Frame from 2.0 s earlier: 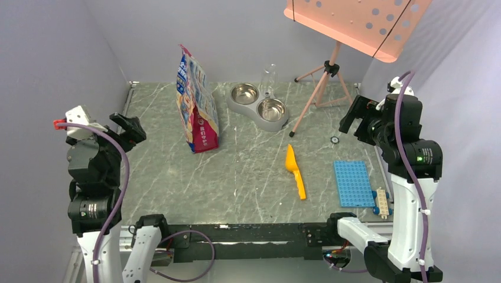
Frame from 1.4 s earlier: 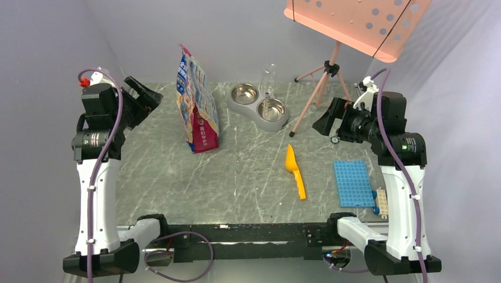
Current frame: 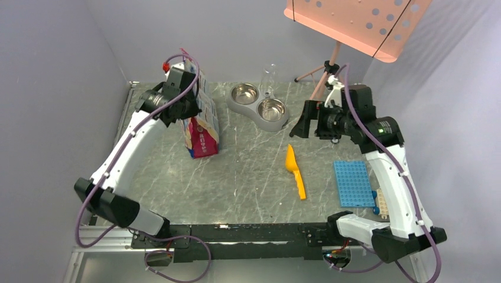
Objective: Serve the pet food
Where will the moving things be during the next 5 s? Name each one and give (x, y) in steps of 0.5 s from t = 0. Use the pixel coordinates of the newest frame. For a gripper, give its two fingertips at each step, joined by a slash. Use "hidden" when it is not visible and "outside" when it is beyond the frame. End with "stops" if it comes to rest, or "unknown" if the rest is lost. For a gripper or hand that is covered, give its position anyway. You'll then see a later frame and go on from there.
colorful pet food bag: (200, 113) (212, 151) (211, 156) stops
robot's left gripper: (195, 112)/(195, 112) (215, 161)/(215, 161) (176, 139)/(192, 130) (189, 120)/(196, 115) (187, 130)/(197, 121) (188, 129)/(201, 119) (189, 128)/(200, 119) (193, 125)/(200, 119) (197, 122)/(201, 119) (194, 127)/(200, 124) (185, 122)/(195, 113)
robot's right gripper: (292, 131)/(314, 132) (258, 136)/(279, 136) (234, 134)/(252, 132) (205, 118)/(214, 116) (202, 123)/(204, 123) stops

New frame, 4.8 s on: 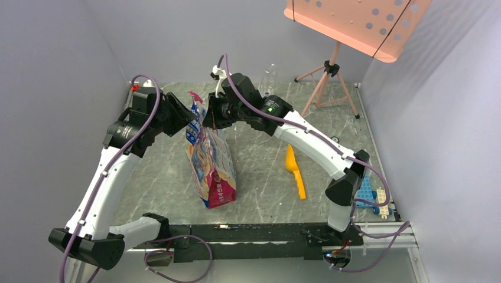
colorful pet food bag: (211, 156) (211, 156) (211, 156) (210, 157) (210, 157) (210, 157) (211, 157) (211, 157) (206, 155) (191, 152) (189, 152)
robot's left gripper: (186, 123)/(196, 116) (186, 121)/(197, 112) (188, 121)/(199, 112) (185, 116)/(194, 110) (193, 112)/(193, 112) (195, 113)/(195, 113) (186, 118)/(186, 118) (197, 139)/(206, 132) (170, 128)/(170, 128) (146, 124)/(159, 117) (152, 135)/(172, 126)
robot's right gripper: (204, 123)/(204, 123) (205, 123)/(205, 123) (205, 123)/(205, 123) (203, 123)/(203, 123) (199, 115)/(202, 115) (200, 117)/(201, 116) (217, 112)/(217, 112) (212, 118)/(212, 118) (213, 120)/(213, 120) (198, 118)/(198, 118) (198, 118)/(198, 118)

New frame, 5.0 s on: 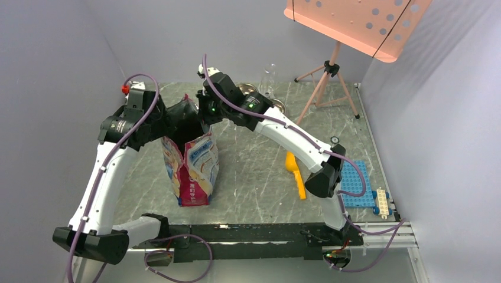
colorful pet food bag: (189, 152) (175, 154) (165, 159) (170, 159) (175, 159) (186, 164) (193, 165) (194, 165) (190, 165) (190, 167) (191, 170)
yellow plastic scoop: (295, 170) (295, 170) (295, 170) (295, 170) (295, 170) (295, 170) (295, 170) (292, 167) (285, 165) (274, 166) (270, 166)
robot's left gripper: (154, 134)/(171, 127) (138, 128)/(138, 128) (166, 135)/(166, 135) (172, 132)/(175, 131) (176, 131)/(176, 131) (204, 140)/(204, 140) (215, 143)/(215, 143) (215, 141)/(215, 141) (205, 138)/(205, 138) (201, 139)/(201, 139) (205, 149)/(205, 149)
robot's right gripper: (198, 118)/(198, 118) (188, 125)/(188, 125) (208, 136)/(208, 136) (210, 137)/(210, 137) (210, 136)/(213, 136) (274, 147)/(295, 144) (297, 170)/(314, 178) (293, 178)/(295, 179) (283, 174)/(294, 171) (267, 176)/(286, 173) (269, 177)/(281, 175)

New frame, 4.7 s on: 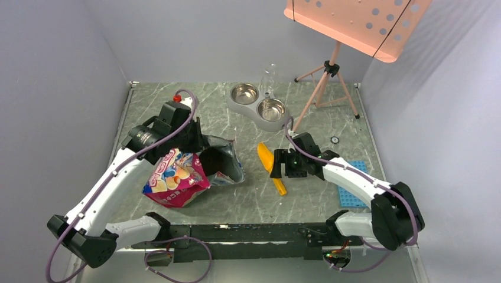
yellow plastic scoop: (270, 166) (269, 167) (266, 167) (264, 169) (260, 171) (246, 168) (231, 163) (226, 148) (228, 147) (234, 152) hidden
robot's left gripper: (207, 146)/(207, 146) (205, 149)/(205, 149) (203, 149)/(203, 149) (203, 150)/(203, 150) (203, 147)/(203, 147) (204, 146)/(204, 146) (196, 136)/(196, 136) (195, 137)/(195, 137) (208, 136)/(208, 136) (217, 141)/(217, 141) (217, 144)/(217, 144)
robot's right gripper: (271, 176)/(288, 175) (263, 181)/(274, 178) (266, 175)/(270, 174) (259, 184)/(265, 183) (271, 179)/(276, 177) (248, 181)/(252, 178) (239, 174)/(243, 171) (227, 160)/(232, 159) (236, 152)/(242, 150) (239, 159)/(244, 158) (218, 161)/(222, 160)

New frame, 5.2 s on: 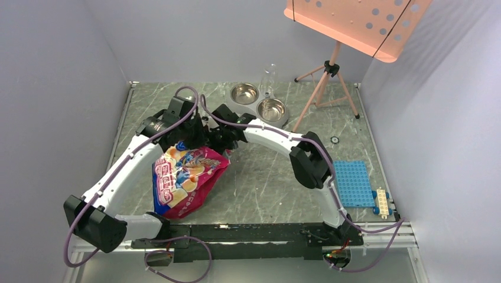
colorful pet food bag: (189, 173) (179, 176) stops
yellow plastic scoop: hidden hidden (198, 156) (199, 153) (198, 152) (198, 152) (200, 151) (200, 149) (208, 150) (205, 154) (224, 134)
robot's left gripper: (211, 144)/(211, 144) (195, 143)/(195, 143) (184, 143)/(184, 143) (174, 147)/(174, 147) stops
robot's right gripper: (205, 164)/(209, 163) (191, 164)/(193, 163) (195, 165)/(197, 164) (205, 158)/(208, 158) (208, 158)/(211, 158) (209, 153)/(212, 154) (213, 155)/(215, 157) (212, 153)/(214, 156) (219, 155)/(221, 157) (214, 157)/(215, 160) (226, 161)/(226, 163)

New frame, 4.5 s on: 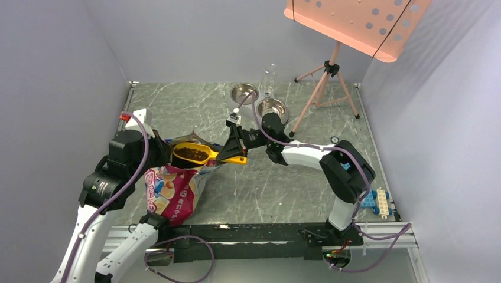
yellow plastic scoop: (204, 155) (226, 133) (248, 110) (264, 106) (274, 119) (276, 115) (274, 112) (279, 112) (264, 121) (229, 137) (203, 153)
robot's left gripper: (173, 147)/(173, 147) (172, 145)/(172, 145) (173, 145)/(173, 145) (170, 146)/(170, 146) (169, 147)/(169, 147) (168, 147)/(168, 147) (167, 147)/(167, 147) (168, 148)/(168, 148) (175, 147)/(175, 147) (179, 147)/(179, 147) (184, 148)/(184, 148)
robot's right gripper: (215, 159)/(216, 161) (229, 162)/(229, 164) (256, 124)/(255, 127) (266, 107)/(267, 111) (272, 122)/(273, 126) (275, 116)/(277, 121) (272, 117)/(276, 120) (275, 120)/(280, 121) (262, 112)/(267, 113) (228, 164)/(231, 162) (210, 159)/(214, 157)

